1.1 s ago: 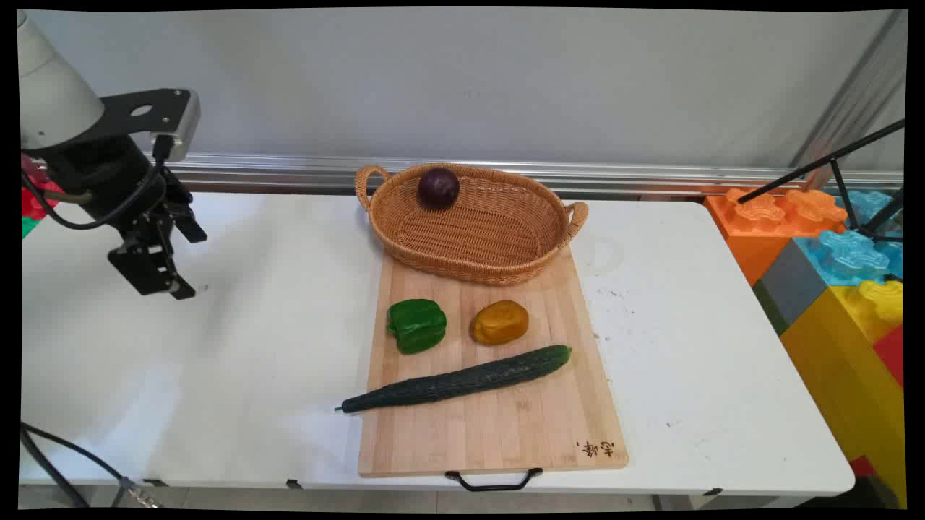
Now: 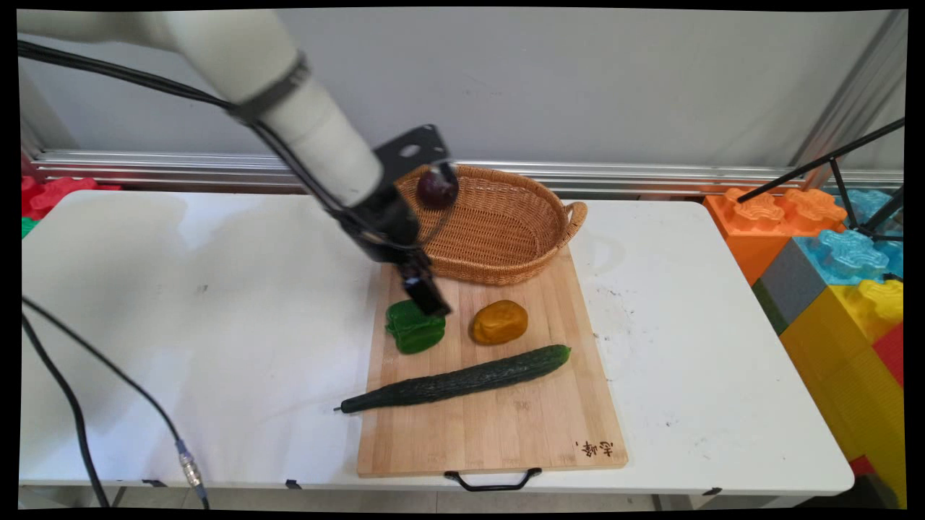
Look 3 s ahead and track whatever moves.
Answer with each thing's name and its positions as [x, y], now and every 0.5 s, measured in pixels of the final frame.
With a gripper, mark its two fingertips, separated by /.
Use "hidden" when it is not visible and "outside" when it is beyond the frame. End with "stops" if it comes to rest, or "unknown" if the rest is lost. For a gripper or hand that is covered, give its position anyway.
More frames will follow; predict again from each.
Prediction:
yellow potato: [499, 322] [499, 322] [499, 322] [514, 307] [530, 271] [530, 223] [519, 207]
robot gripper: [442, 312]/[439, 260] [495, 324]/[482, 278] [512, 337]/[499, 303] [529, 319]/[515, 289] [546, 280]/[532, 254] [546, 232]/[534, 207] [533, 217]/[523, 194]

